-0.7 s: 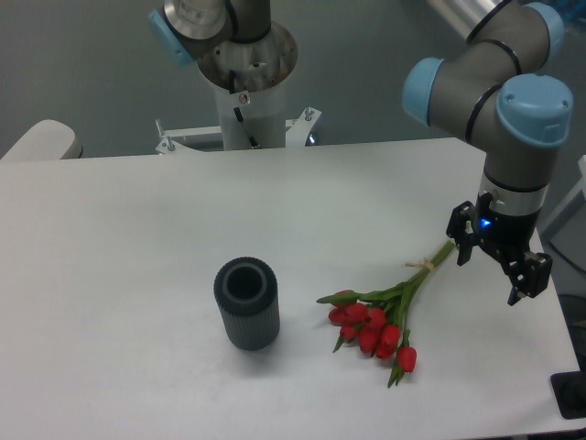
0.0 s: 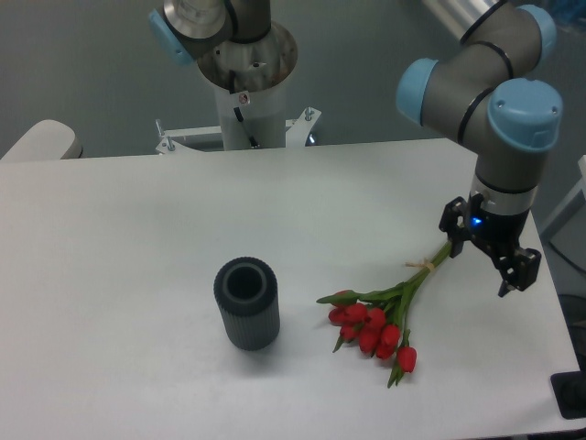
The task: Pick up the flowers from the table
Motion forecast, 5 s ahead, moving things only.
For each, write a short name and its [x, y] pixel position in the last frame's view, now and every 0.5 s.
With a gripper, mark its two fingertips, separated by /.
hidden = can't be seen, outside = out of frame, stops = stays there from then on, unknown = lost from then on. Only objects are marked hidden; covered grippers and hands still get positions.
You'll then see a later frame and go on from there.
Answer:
red tulip bouquet: [388, 310] [388, 310] [388, 310] [388, 310] [388, 310] [388, 310] [389, 313] [392, 324] [388, 352] [375, 343] [362, 333]
gripper: [504, 290]/[459, 255] [474, 280]/[427, 252] [452, 274]/[408, 249] [431, 280]/[390, 255] [427, 293]/[387, 268] [423, 299]/[384, 274] [407, 300]/[398, 294] [411, 308]/[405, 304] [410, 342]/[403, 338] [386, 340]/[378, 335] [372, 321]/[363, 316]

